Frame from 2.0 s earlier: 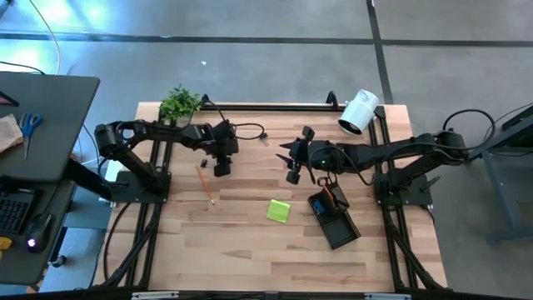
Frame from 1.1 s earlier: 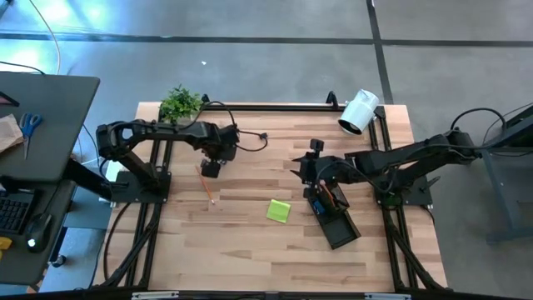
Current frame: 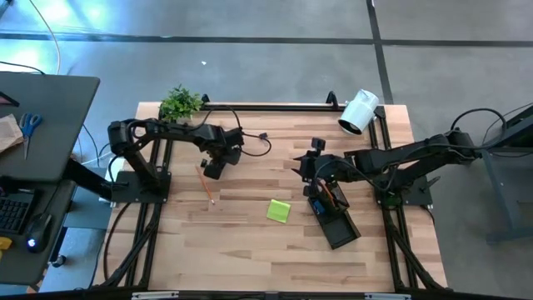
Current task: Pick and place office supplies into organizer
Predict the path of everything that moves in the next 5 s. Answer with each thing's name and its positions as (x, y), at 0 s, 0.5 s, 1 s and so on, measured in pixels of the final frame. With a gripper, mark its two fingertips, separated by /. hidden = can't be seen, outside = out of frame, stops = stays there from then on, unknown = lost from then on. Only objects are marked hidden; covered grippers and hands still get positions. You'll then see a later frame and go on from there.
black binder clip: hidden hidden (275, 177) (290, 177) (293, 171) (293, 169) (293, 166) (288, 164) stops
robot's left gripper: (226, 159)/(223, 165) (241, 166)/(239, 172) (280, 179)/(277, 186) (294, 178)/(292, 186) (293, 164)/(293, 172) (295, 167)/(295, 174) (294, 165)/(294, 172) (289, 164)/(289, 170) (288, 162)/(288, 168) stops
robot's right gripper: (292, 169)/(293, 160) (289, 175)/(291, 167) (296, 176)/(298, 168) (308, 167)/(311, 159) (299, 175)/(303, 169) (291, 174)/(298, 166) (290, 167)/(297, 159) (282, 167)/(289, 159) (283, 161)/(290, 153) (285, 159)/(290, 154) (283, 164)/(291, 154)

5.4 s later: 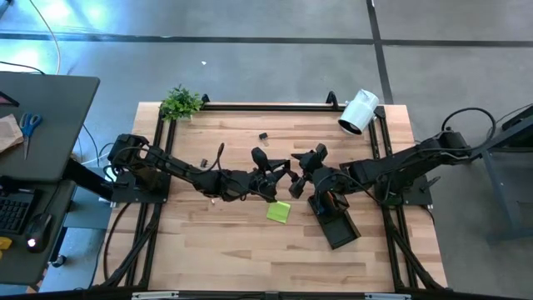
black binder clip: (288, 165) hidden hidden hidden hidden hidden hidden (319, 205) stops
robot's left gripper: (288, 163)/(289, 170) (288, 169)/(289, 175) (281, 159)/(282, 164) (270, 147)/(271, 155) (263, 160)/(261, 168) (257, 152)/(255, 159) (244, 142)/(245, 149) (235, 152)/(236, 159) (219, 149)/(222, 155) stops
robot's right gripper: (282, 166)/(291, 155) (281, 168)/(283, 164) (289, 169)/(290, 167) (309, 193)/(310, 191) (320, 197)/(321, 195) (318, 199)/(322, 194) (297, 188)/(300, 180) (283, 146)/(288, 138) (270, 138)/(274, 132) (260, 137)/(265, 131) (257, 137)/(266, 129)

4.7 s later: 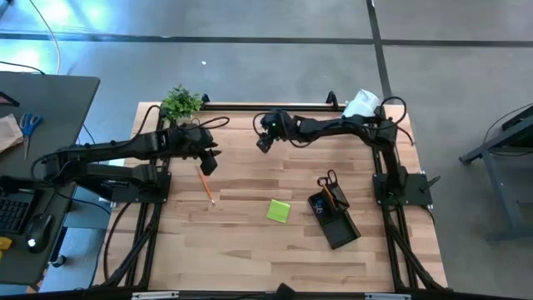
robot's left gripper: (218, 146)/(221, 152) (218, 146)/(221, 152) (222, 135)/(225, 142) (222, 121)/(224, 129) (209, 112)/(213, 120) (228, 123)/(230, 131) (241, 127)/(243, 134) (260, 128)/(262, 133) (262, 130)/(263, 135) stops
robot's right gripper: (259, 136)/(265, 128) (257, 138)/(267, 130) (261, 132)/(270, 124) (258, 137)/(267, 130) (261, 140)/(271, 133) (267, 149)/(275, 140) (279, 148)/(288, 137) (276, 168)/(285, 157) (271, 170)/(280, 160) (271, 186)/(280, 174) (276, 179)/(286, 166)

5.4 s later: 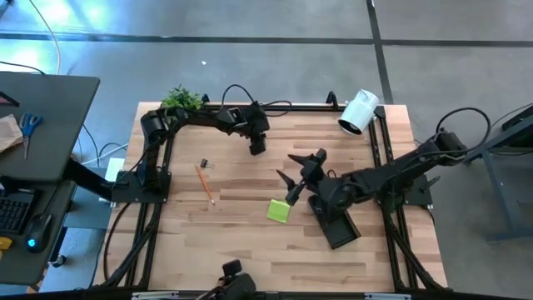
black binder clip: hidden hidden (264, 159) (274, 177) (295, 183) (309, 186) (318, 191) (319, 198) (319, 201) (320, 204) hidden
robot's left gripper: (262, 134)/(264, 139) (263, 145)/(263, 145) (264, 158)/(264, 158) (271, 170)/(271, 170) (293, 183)/(293, 183) (314, 186)/(314, 186) (316, 187)/(316, 187) (318, 192)/(318, 193) (314, 188)/(314, 198) (283, 169)/(283, 174) (236, 166)/(236, 166)
robot's right gripper: (277, 170)/(287, 156) (284, 177)/(293, 162) (289, 177)/(299, 164) (291, 177)/(302, 165) (313, 200)/(321, 187) (328, 199)/(338, 186) (327, 196)/(337, 184) (324, 196)/(334, 183) (323, 197)/(333, 184) (310, 203)/(320, 189) (281, 193)/(291, 179)

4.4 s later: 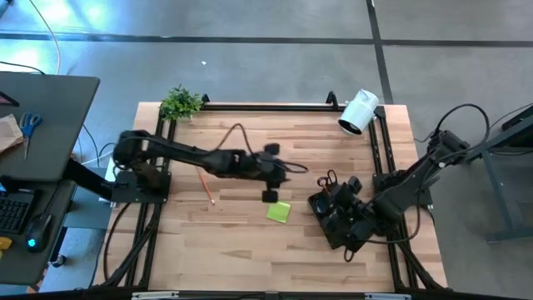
robot's left gripper: (291, 172)/(291, 179) (243, 167)/(243, 168) (219, 162)/(219, 163) (208, 157)/(210, 166) (199, 154)/(199, 164) (204, 155)/(203, 166) (203, 156)/(202, 167) (203, 159)/(202, 165) (215, 163)/(214, 170) (235, 187)/(232, 193) (245, 191)/(242, 197)
robot's right gripper: (316, 203)/(325, 189) (288, 195)/(298, 181) (264, 192)/(268, 175) (265, 197)/(262, 181) (273, 198)/(269, 183) (275, 200)/(272, 185) (276, 202)/(273, 187) (276, 202)/(273, 187) (274, 201)/(271, 186) (261, 203)/(255, 187) (258, 206)/(254, 195)

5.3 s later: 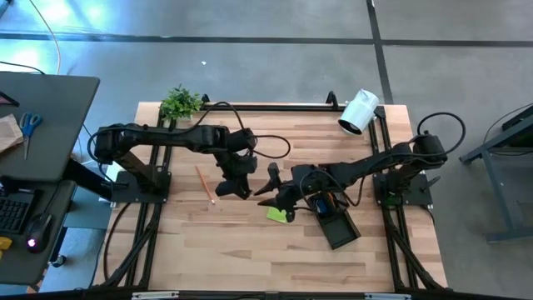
black binder clip: (249, 193) (249, 193) (251, 193) (252, 193) (253, 193) (265, 185) hidden hidden hidden hidden hidden
robot's left gripper: (248, 194)/(245, 199) (247, 194)/(244, 199) (249, 195)/(246, 200) (250, 195)/(247, 200) (250, 194)/(247, 200) (246, 182)/(245, 188) (259, 155)/(258, 163) (269, 169)/(266, 176) (258, 185)/(254, 191) (262, 180)/(259, 187) (256, 179)/(253, 185)
robot's right gripper: (257, 202)/(254, 194) (257, 199)/(254, 191) (258, 197)/(255, 190) (258, 197)/(255, 189) (257, 194)/(257, 194) (266, 185)/(266, 185) (306, 198)/(306, 198) (317, 203)/(317, 203) (320, 205)/(322, 202) (312, 209)/(317, 203) (291, 208)/(294, 201)

